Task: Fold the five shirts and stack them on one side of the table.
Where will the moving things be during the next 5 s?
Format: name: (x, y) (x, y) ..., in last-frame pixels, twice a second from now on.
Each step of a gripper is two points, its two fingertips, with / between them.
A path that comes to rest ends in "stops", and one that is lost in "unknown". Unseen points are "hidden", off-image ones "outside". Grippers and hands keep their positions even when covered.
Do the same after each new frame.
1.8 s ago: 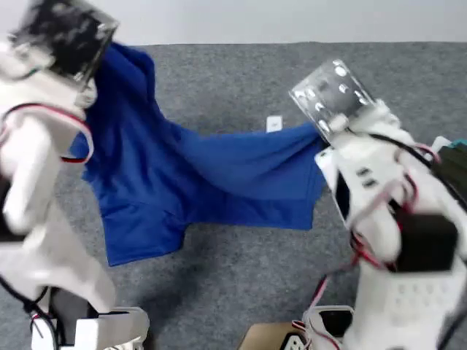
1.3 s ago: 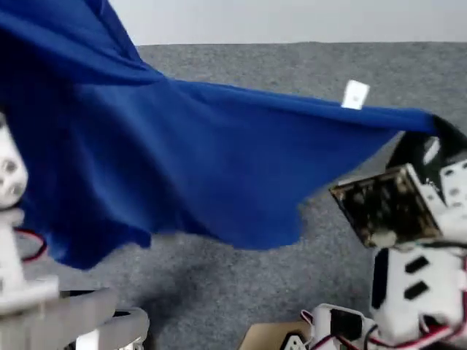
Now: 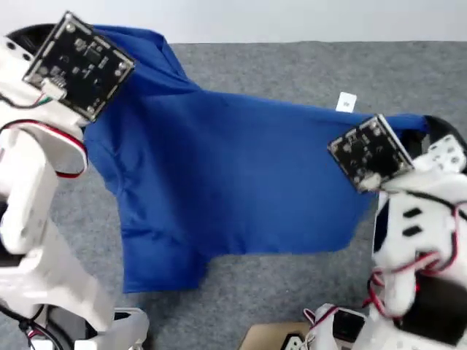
blue T-shirt: (219, 164) (168, 152) (164, 188) (188, 185) (197, 193) (196, 182) (198, 171) (200, 167) (201, 165) (201, 162) (201, 173)
left gripper: (67, 31)/(63, 37) (3, 31)/(0, 39) (0, 73)/(0, 84) (51, 59)/(45, 64) (113, 73)/(109, 78) (124, 67)/(121, 71) (129, 61)/(125, 65) (133, 59)/(129, 63) (132, 56)/(129, 60) (132, 53)/(128, 58) (126, 86)/(123, 90)
right gripper: (422, 131)/(428, 121) (441, 169)/(449, 157) (438, 176)/(444, 164) (375, 165)/(381, 157) (331, 145)/(336, 140) (318, 107)/(322, 103) (308, 85)/(312, 81) (305, 82)/(309, 78) (307, 83)/(311, 79) (308, 84)/(312, 80) (305, 103)/(310, 99)

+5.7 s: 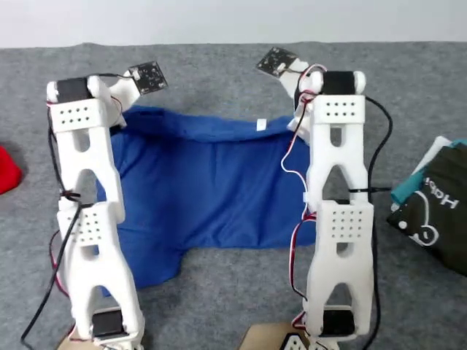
blue T-shirt: (201, 188) (201, 197) (200, 203) (196, 206) (194, 209) stops
left gripper: (118, 131)/(115, 135) (118, 169)/(115, 173) (118, 201)/(115, 205) (109, 223)/(106, 227) (107, 247)/(104, 250) (109, 263)/(106, 267) (113, 271)/(111, 283) (113, 268)/(111, 285) (112, 260)/(109, 276) (106, 232)/(98, 240) (107, 216)/(96, 220)
right gripper: (301, 129)/(306, 126) (306, 173)/(309, 171) (308, 216)/(312, 212) (309, 237)/(313, 234) (308, 239)/(312, 235) (308, 238)/(312, 235) (308, 240)/(315, 234) (308, 238)/(320, 228) (302, 205)/(316, 198) (297, 198)/(309, 191) (298, 190)/(307, 184)

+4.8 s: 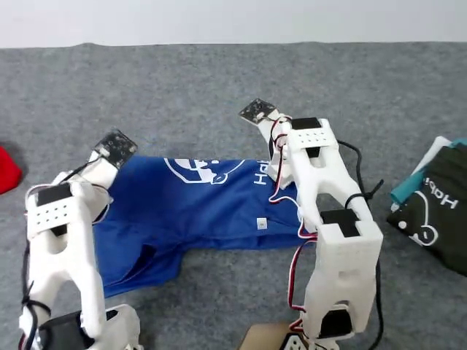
left gripper: (102, 214)/(91, 219) (109, 219)/(99, 223) (112, 210)/(101, 212) (113, 197)/(103, 197) (113, 184)/(104, 183) (112, 155)/(105, 153) (130, 149)/(122, 146) (137, 190)/(129, 186) (133, 227)/(127, 223) (138, 254)/(132, 252) (141, 267)/(135, 264)
right gripper: (294, 193)/(304, 187) (307, 185)/(315, 180) (302, 182)/(310, 177) (292, 179)/(300, 175) (296, 183)/(304, 179) (307, 186)/(315, 181) stops

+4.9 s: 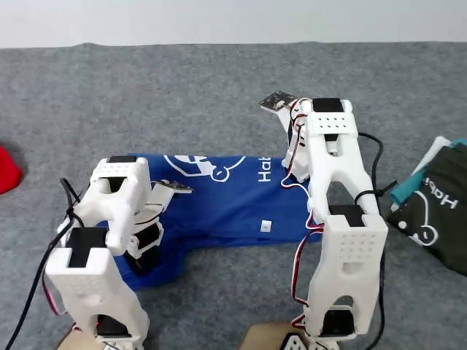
left gripper: (143, 275)/(136, 273) (123, 242)/(116, 240) (55, 246)/(48, 246) (13, 265)/(7, 268) outside outside outside outside outside outside outside
right gripper: (307, 186)/(315, 182) (297, 176)/(305, 172) (252, 187)/(259, 180) (204, 223)/(208, 216) (175, 250)/(178, 243) (174, 254)/(177, 247) (173, 259)/(175, 252) (162, 259)/(164, 253) (150, 264)/(152, 256) (148, 288)/(148, 273) (145, 292)/(145, 281)

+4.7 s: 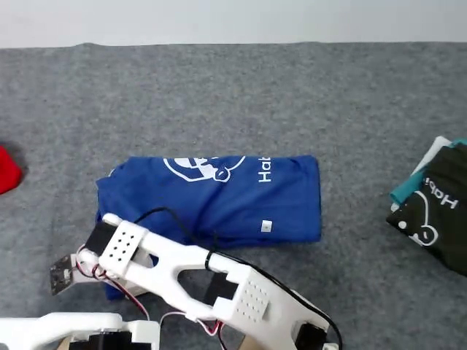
blue T-shirt: (197, 211) (197, 211) (198, 209) (201, 205) (205, 200) (206, 196) stops
right gripper: (145, 295)/(144, 277) (145, 289)/(145, 284) (140, 272)/(140, 267) (141, 246)/(142, 241) (147, 218)/(149, 213) (156, 198)/(157, 193) (165, 179)/(167, 171) (156, 189)/(159, 177) (165, 195)/(168, 185) (177, 181)/(180, 172) (181, 167)/(185, 159)

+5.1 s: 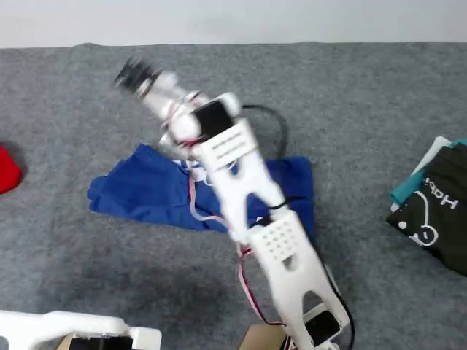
left gripper: outside (27, 260)/(20, 262) (78, 233)/(71, 232) (104, 216)/(97, 215) (129, 200)/(122, 197) (137, 206)/(131, 203) (134, 226)/(128, 223) (130, 220)/(124, 217) (123, 207)/(116, 203) (112, 212)/(105, 209) (136, 190)/(130, 187)
right gripper: (183, 160)/(188, 153) (292, 147)/(301, 142) (350, 182)/(360, 179) (371, 202)/(382, 201) (393, 222)/(405, 223) (402, 230)/(414, 232) (402, 230)/(414, 232) (402, 230)/(414, 232) (399, 233)/(411, 235) stops

